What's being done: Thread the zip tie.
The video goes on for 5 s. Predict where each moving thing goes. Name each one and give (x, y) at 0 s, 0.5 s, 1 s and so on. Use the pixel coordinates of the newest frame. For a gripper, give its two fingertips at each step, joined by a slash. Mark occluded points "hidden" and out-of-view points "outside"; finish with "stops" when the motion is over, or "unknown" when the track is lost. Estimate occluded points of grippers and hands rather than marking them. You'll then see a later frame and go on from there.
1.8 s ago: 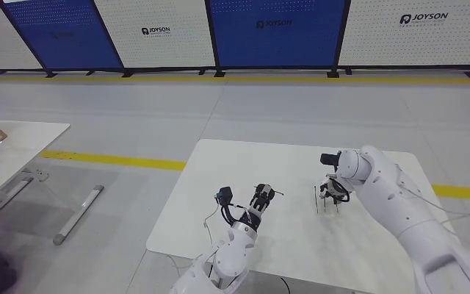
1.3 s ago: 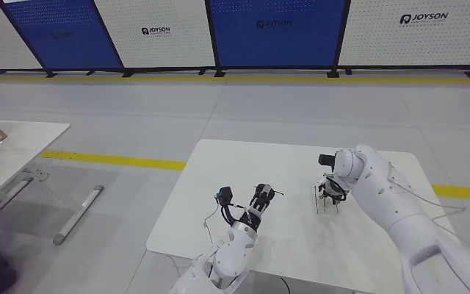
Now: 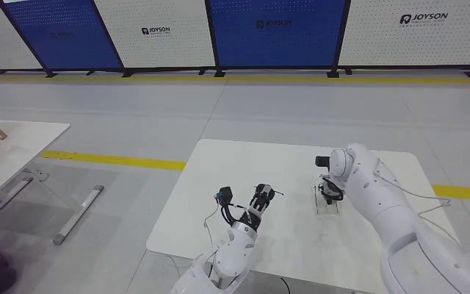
black zip tie: (269, 190) (269, 190) (269, 190) (269, 190) (269, 190) (269, 190) (269, 190) (269, 190) (269, 189) (280, 190) (284, 189)
black zip tie: (325, 199) (334, 199) (343, 199) (352, 199) (351, 202) (352, 187) (352, 184) (352, 184) (355, 180) (350, 182) (341, 182)
robot's left gripper: (269, 184)/(269, 184) (269, 184)/(269, 184) (269, 184)/(269, 184) (269, 184)/(269, 184) (269, 184)/(269, 184) (269, 184)/(269, 184) (269, 184)/(269, 184) (269, 184)/(269, 184) (269, 183)/(270, 183) (280, 184)/(280, 184) (282, 182)/(282, 182)
robot's right gripper: (325, 200)/(325, 200) (321, 196)/(321, 196) (319, 189)/(319, 189) (348, 200)/(349, 200) (348, 202)/(348, 202) (347, 182)/(347, 182) (347, 182)/(347, 182) (347, 182)/(347, 182) (351, 178)/(351, 178) (345, 179)/(345, 179) (340, 178)/(340, 178)

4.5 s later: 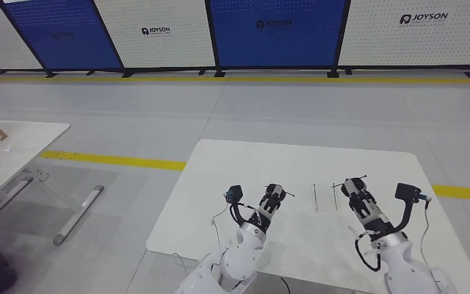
black zip tie: (280, 190) (284, 189) (288, 188) stops
black zip tie: (350, 182) (341, 182) (333, 183) (330, 184) (328, 185) (325, 186) (322, 188) (321, 188) (319, 187) (317, 189) (316, 191)
robot's left gripper: (280, 184)/(280, 184) (282, 182)/(282, 182) (288, 182)/(288, 182) stops
robot's right gripper: (345, 179)/(345, 179) (340, 178)/(340, 178) (331, 180)/(332, 180) (325, 182)/(325, 182) (324, 183)/(324, 183) (318, 188)/(318, 188) (318, 186)/(318, 186) (318, 186)/(318, 186) (315, 185)/(316, 185) (310, 186)/(310, 186) (312, 187)/(312, 187)

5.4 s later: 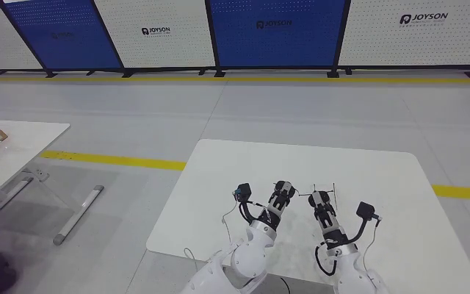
black zip tie: (316, 193) (322, 191) (329, 190) (327, 190) (326, 190) (324, 190) (322, 190) (317, 190) (312, 191) (312, 191) (325, 192)
robot's right gripper: (313, 191)/(313, 191) (316, 189)/(316, 189) (326, 186)/(326, 187) (324, 187)/(324, 187) (321, 188)/(321, 188) (320, 188)/(320, 188) (319, 187)/(320, 187) (316, 188)/(316, 188) (310, 188)/(310, 188) (308, 187)/(308, 187) (322, 189)/(322, 189)

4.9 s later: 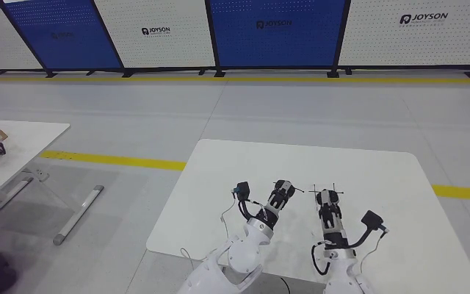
black zip tie: (326, 192) (323, 193) (321, 192) (320, 192) (317, 192) (312, 192) (313, 191) (314, 192) (309, 191) (313, 191) (320, 192)
robot's right gripper: (323, 189)/(323, 189) (318, 190)/(318, 190) (320, 189)/(320, 189) (317, 189)/(317, 189) (313, 189)/(313, 189) (309, 189)/(309, 189) (313, 188)/(313, 188) (311, 188)/(311, 189) (305, 189)/(305, 189) (315, 187)/(315, 188) (317, 188)/(317, 188)

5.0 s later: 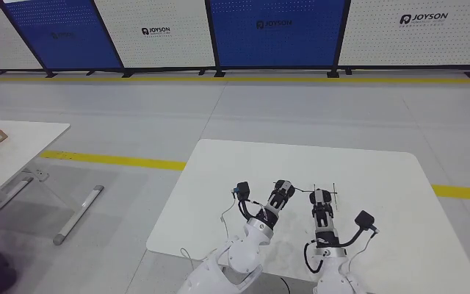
black zip tie: (320, 192) (319, 192) (319, 194) (319, 194) (319, 193) (310, 193) (308, 193) (314, 194) stops
robot's right gripper: (317, 188)/(317, 188) (314, 186)/(317, 190) (312, 187)/(316, 191) (310, 189)/(314, 191) (312, 189)/(312, 189) (303, 189)/(303, 189) (301, 190)/(301, 190) (309, 190)/(309, 190) stops

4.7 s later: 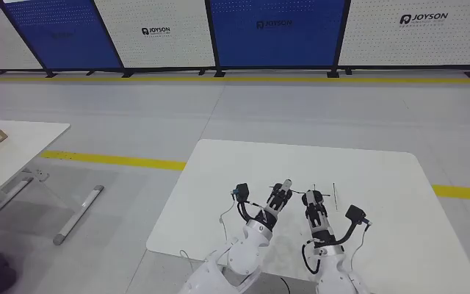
robot's left gripper: (286, 185)/(290, 179) (287, 191)/(297, 183) (291, 189)/(298, 185) (294, 186)/(295, 186) stops
robot's right gripper: (307, 190)/(308, 190) (310, 188)/(311, 189) (309, 189)/(309, 189) (308, 188)/(308, 188) (305, 189)/(305, 189) (306, 189)/(307, 189) (307, 188)/(317, 195) (312, 188)/(312, 188) (307, 189)/(307, 189) stops

